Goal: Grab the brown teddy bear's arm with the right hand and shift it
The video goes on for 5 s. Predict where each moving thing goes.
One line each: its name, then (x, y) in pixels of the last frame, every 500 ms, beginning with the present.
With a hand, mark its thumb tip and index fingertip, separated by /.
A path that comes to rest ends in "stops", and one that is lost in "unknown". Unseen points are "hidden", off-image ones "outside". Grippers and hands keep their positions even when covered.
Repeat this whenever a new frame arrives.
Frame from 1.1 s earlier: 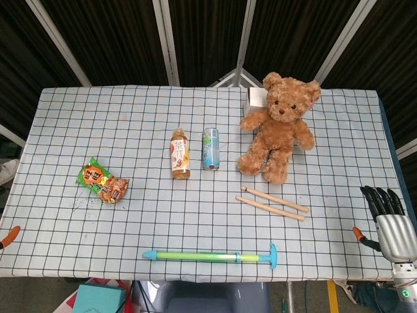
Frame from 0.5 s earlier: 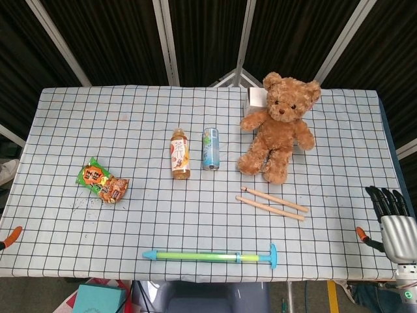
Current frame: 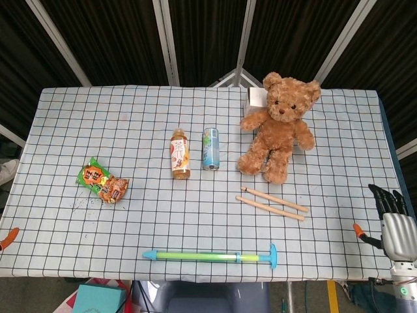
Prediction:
right robot hand: (355, 225)/(369, 185) (330, 196)/(344, 168) (326, 171)/(342, 150) (314, 158)/(327, 139) (306, 149)/(316, 136) (300, 144)/(309, 131) (299, 143)/(309, 131) (302, 142)/(311, 133) (301, 143)/(311, 134) (299, 146)/(308, 136) (300, 149)/(309, 138)

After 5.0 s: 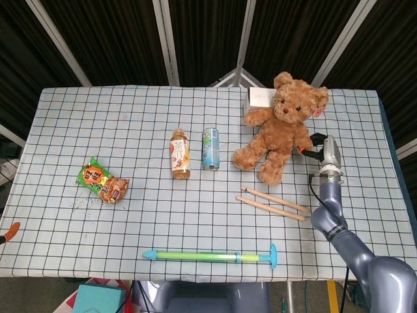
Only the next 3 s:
right robot hand: (300, 149)/(309, 138) (296, 144)/(306, 134) (300, 143)/(309, 132) (301, 148)/(310, 137) (300, 148)/(310, 135) (299, 150)/(310, 132) (308, 160)/(320, 137)

